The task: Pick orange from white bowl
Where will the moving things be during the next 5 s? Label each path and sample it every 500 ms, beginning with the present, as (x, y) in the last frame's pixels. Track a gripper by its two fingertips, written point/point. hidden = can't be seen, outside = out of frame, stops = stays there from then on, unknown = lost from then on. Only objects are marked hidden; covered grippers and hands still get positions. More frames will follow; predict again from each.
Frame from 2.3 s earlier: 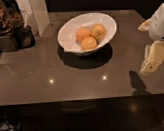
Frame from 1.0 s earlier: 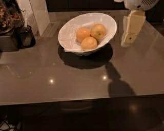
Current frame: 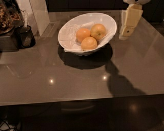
robot gripper: (122, 39)/(114, 0) (119, 33)/(112, 0) (117, 30)/(110, 0) (114, 29)/(109, 0) (111, 27)/(107, 0) (108, 28)/(105, 1) (101, 28)/(97, 7) (97, 32)/(91, 12) (96, 34)/(90, 15) (96, 36)/(90, 18) (97, 38)/(91, 21)

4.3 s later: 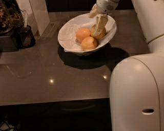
yellowish orange: (98, 32) (98, 32) (98, 32) (98, 32) (98, 32) (98, 32) (98, 32) (99, 30) (102, 24) (107, 20) (117, 22)
robot gripper: (96, 35)/(90, 17) (97, 37)/(91, 20) (98, 40)/(92, 23) (99, 42)/(93, 25) (99, 42)/(93, 26) (98, 42)/(93, 26) (98, 41)/(93, 26) (98, 39)/(94, 25) (101, 34)/(97, 18) (105, 30)/(101, 14) (114, 32)/(110, 15)

